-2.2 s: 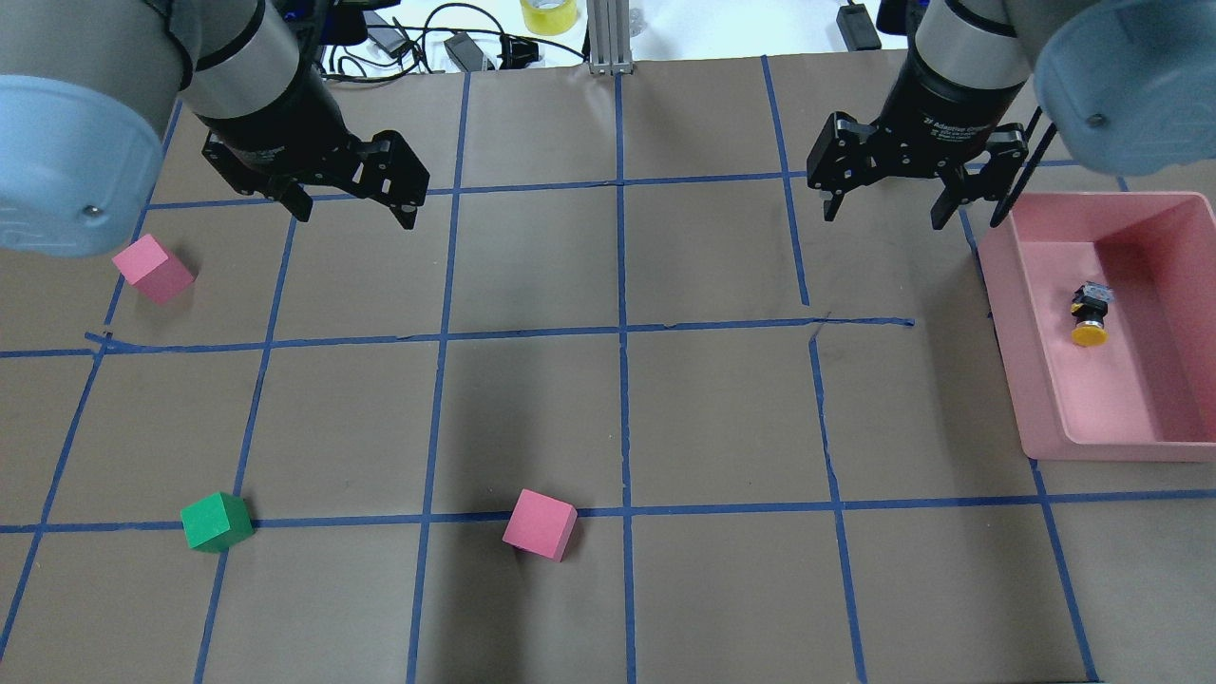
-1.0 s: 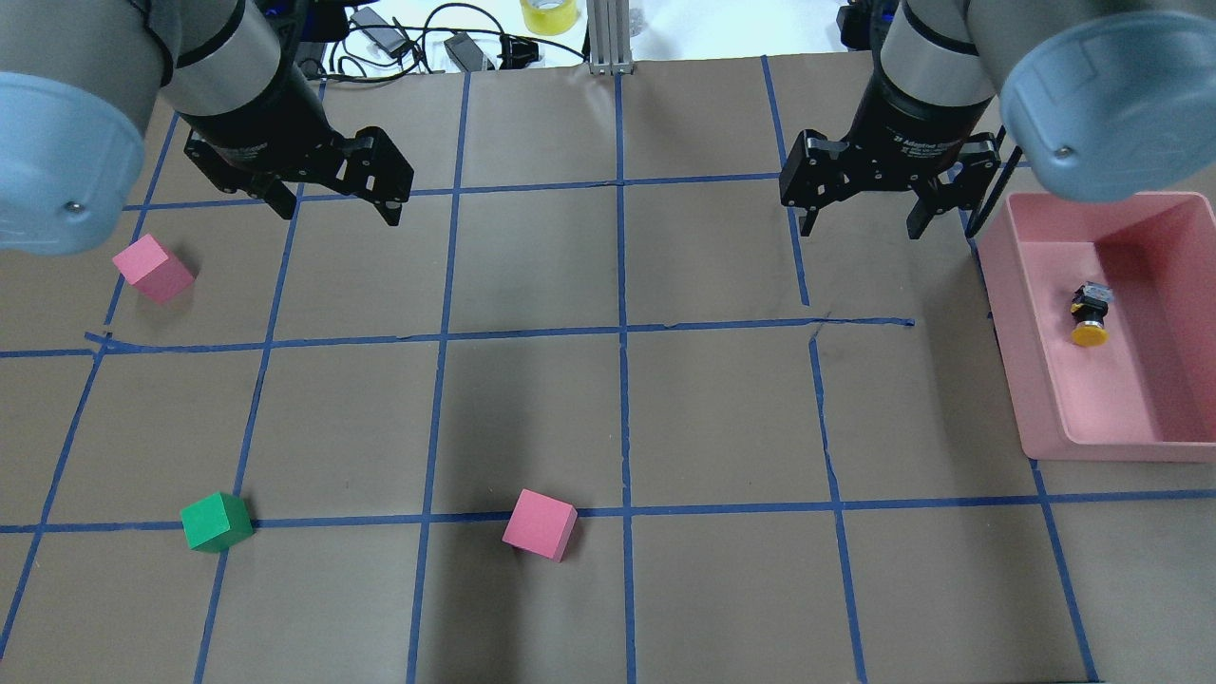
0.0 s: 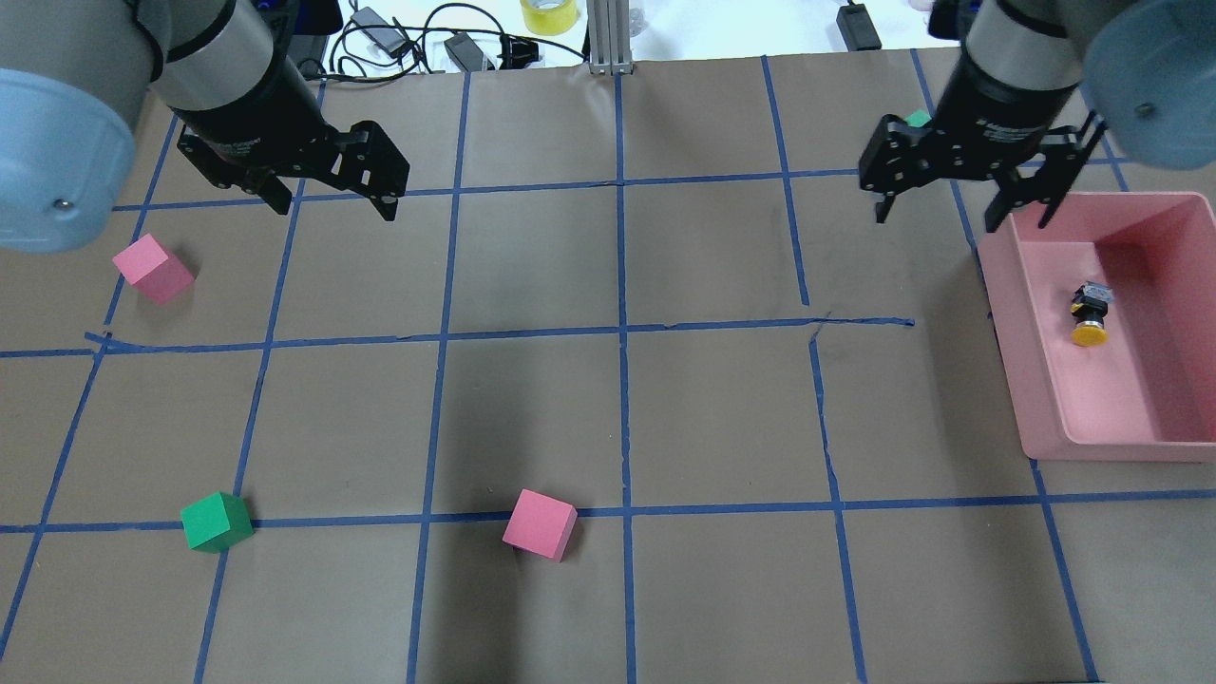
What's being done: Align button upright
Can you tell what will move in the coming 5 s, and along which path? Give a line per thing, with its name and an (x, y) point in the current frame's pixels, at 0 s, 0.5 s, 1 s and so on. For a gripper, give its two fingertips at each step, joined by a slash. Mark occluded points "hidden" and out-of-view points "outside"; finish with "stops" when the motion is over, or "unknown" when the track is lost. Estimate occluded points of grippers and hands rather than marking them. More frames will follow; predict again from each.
black push button with yellow cap: (1091, 313) (1091, 313) (1091, 313) (1091, 313) (1091, 313) (1091, 313) (1100, 311) (1108, 309) (1112, 245) (1026, 180) (851, 191)
robot's right gripper: (908, 212)/(1009, 223) (1051, 209)/(1149, 215) (1099, 257)/(1189, 262) (1091, 299)/(1175, 308) (1080, 320)/(1159, 328) (1074, 328)/(1152, 336) (1077, 334)/(1130, 341) (1098, 318)/(1133, 322) (1116, 250)/(1154, 253) (1008, 193)/(1046, 193) (830, 202)/(864, 202)

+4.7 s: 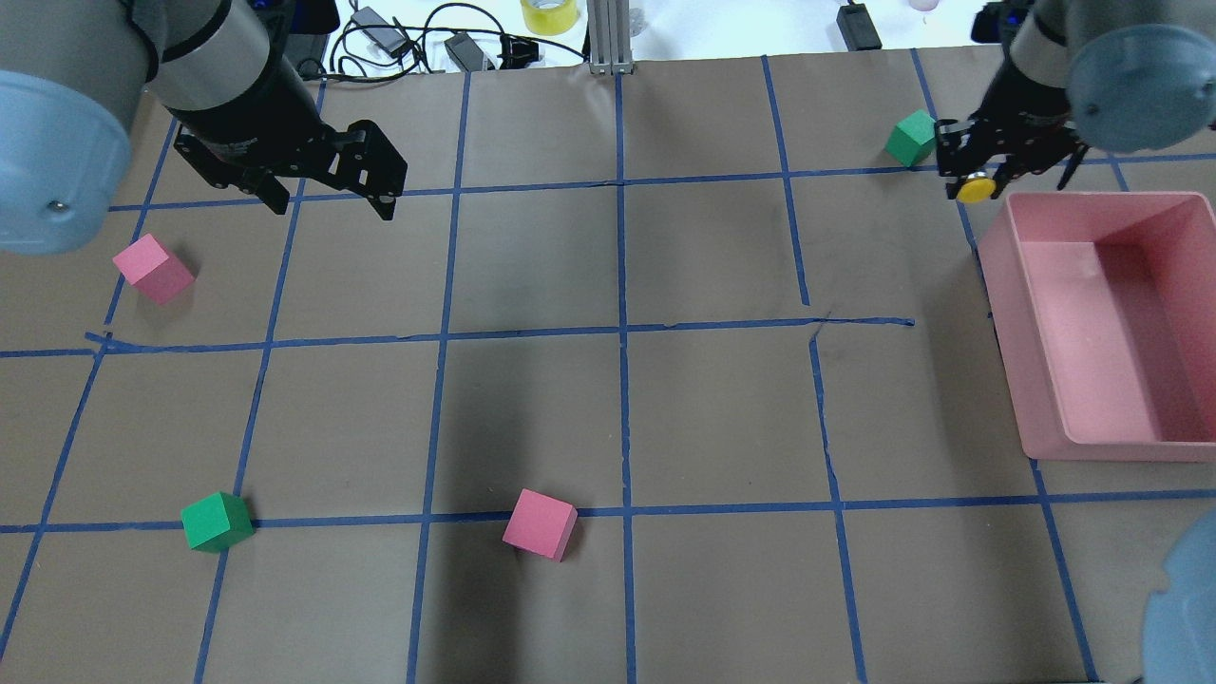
black push button with yellow cap: (973, 171) (795, 200) (679, 225) hidden hidden (602, 268) (602, 268) (602, 268) (602, 268) hidden hidden
robot's left gripper: (288, 207)/(386, 211) (288, 206)/(386, 210) (288, 201)/(385, 205) (288, 201)/(385, 205) (288, 201)/(387, 205) (297, 206)/(392, 209) (327, 232)/(416, 232) (401, 260)/(477, 256) (501, 289)/(556, 278) (561, 299)/(611, 287) (583, 282)/(644, 277)
robot's right gripper: (953, 192)/(990, 192) (774, 213)/(807, 212) (662, 248)/(692, 245) (605, 252)/(634, 250) (591, 274)/(619, 272) (591, 287)/(623, 286) (582, 256)/(649, 253) (671, 216)/(743, 222) (720, 206)/(802, 216) (756, 240)/(851, 247) (805, 261)/(908, 265)

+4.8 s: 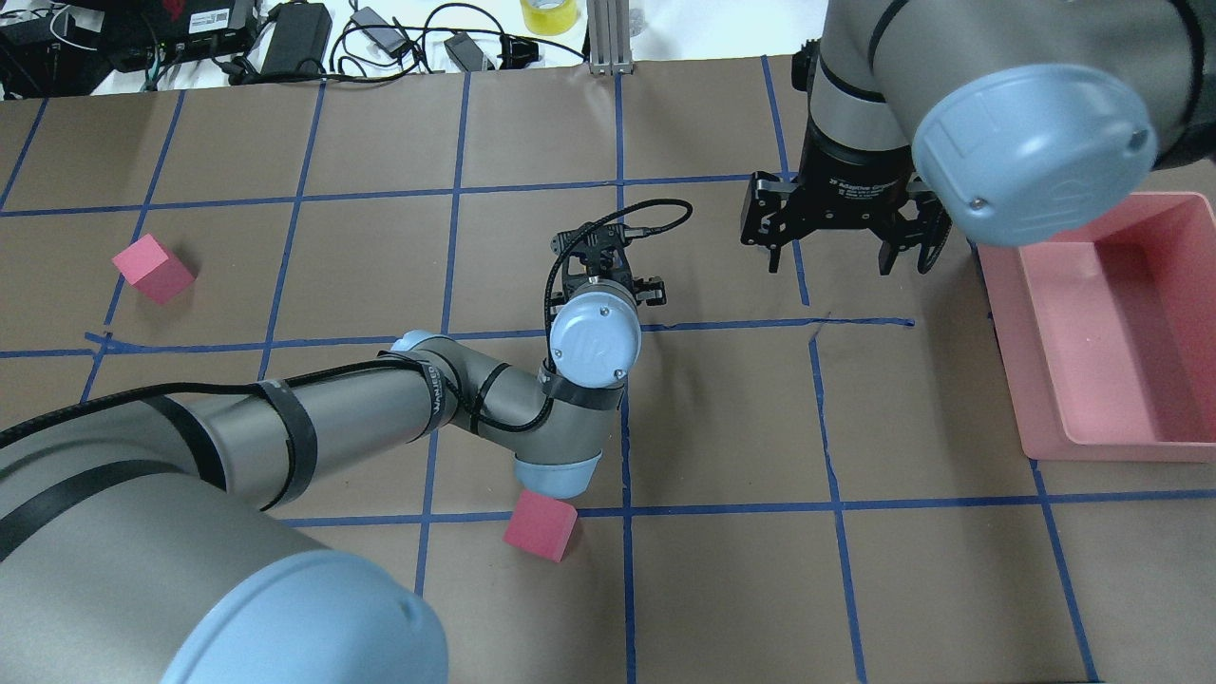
black push button with yellow cap: hidden hidden hidden hidden hidden (573, 244) (603, 281) (611, 294) (609, 301) (607, 312) (606, 315)
robot's left gripper: (579, 291)/(631, 281) (590, 275)/(652, 272) (582, 271)/(639, 271) (592, 260)/(617, 260) (576, 236)/(601, 236) (556, 254)/(582, 248) (599, 302)/(620, 283) (604, 307)/(620, 287) (608, 309)/(622, 288) (606, 319)/(623, 296) (561, 308)/(604, 257)
robot's right gripper: (776, 262)/(876, 266) (840, 248)/(941, 259) (859, 212)/(964, 227) (862, 192)/(968, 208) (860, 195)/(966, 210) (858, 194)/(964, 210) (860, 194)/(967, 209) (861, 198)/(967, 213) (857, 204)/(961, 219) (852, 208)/(954, 224) (850, 210)/(952, 226)

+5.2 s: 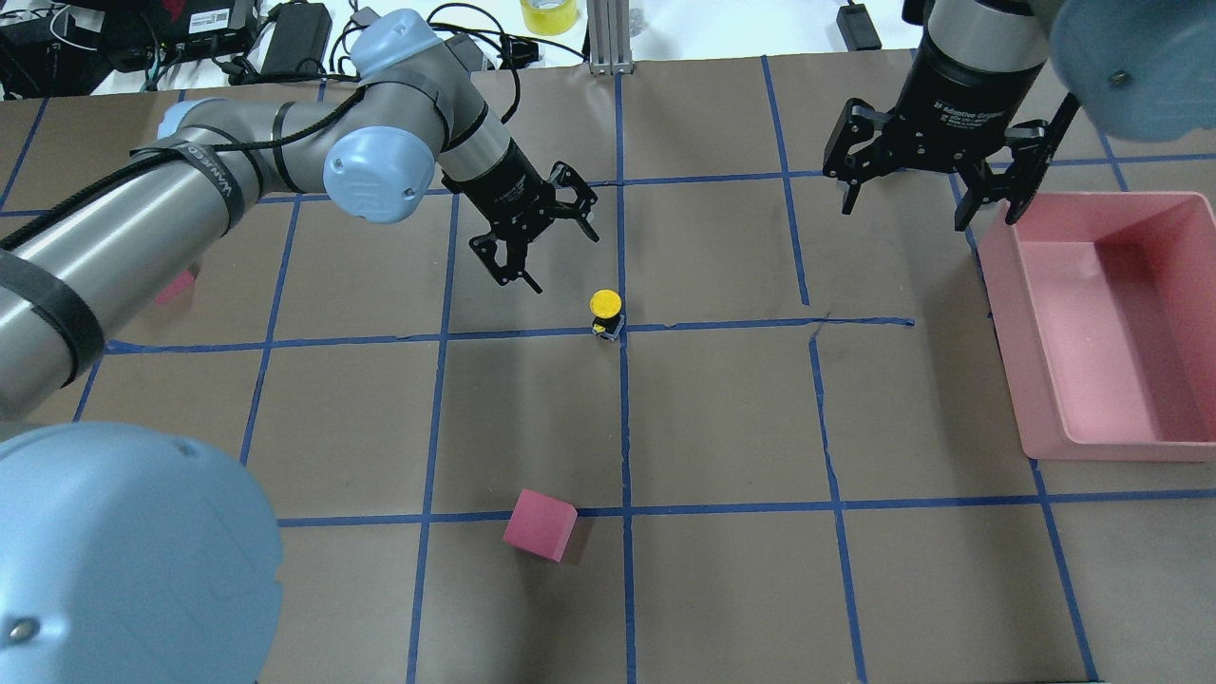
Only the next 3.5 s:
robot's left gripper: (539, 289)/(590, 241) (464, 250)/(538, 223) (393, 246)/(479, 249) (363, 200)/(450, 213) (346, 199)/(434, 212) (322, 203)/(415, 212) (296, 210)/(394, 214) (287, 218)/(388, 214)
robot's right gripper: (851, 208)/(953, 224) (852, 199)/(954, 215) (848, 182)/(949, 197) (845, 167)/(945, 182) (842, 165)/(940, 179) (847, 159)/(946, 173) (824, 169)/(924, 180) (785, 223)/(887, 221)

